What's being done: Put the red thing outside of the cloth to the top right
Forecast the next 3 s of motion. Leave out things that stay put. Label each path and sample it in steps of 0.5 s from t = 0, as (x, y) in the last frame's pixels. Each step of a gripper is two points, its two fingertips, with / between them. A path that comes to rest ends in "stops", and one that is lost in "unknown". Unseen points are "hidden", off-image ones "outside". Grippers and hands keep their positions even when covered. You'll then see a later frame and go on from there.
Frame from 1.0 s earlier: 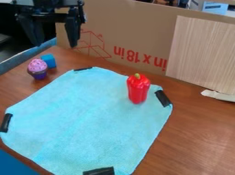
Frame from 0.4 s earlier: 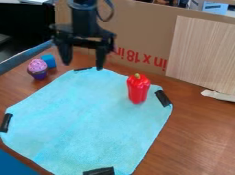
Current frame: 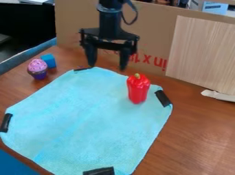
red bell pepper: (138, 88) (138, 88) (141, 89) (148, 90) (155, 91) (165, 94) (189, 109)
black robot gripper: (91, 67)/(122, 71) (108, 71)/(137, 74) (123, 75)/(148, 77) (135, 77)/(154, 79) (147, 79)/(159, 80) (162, 84)/(168, 85) (186, 99)/(194, 100)

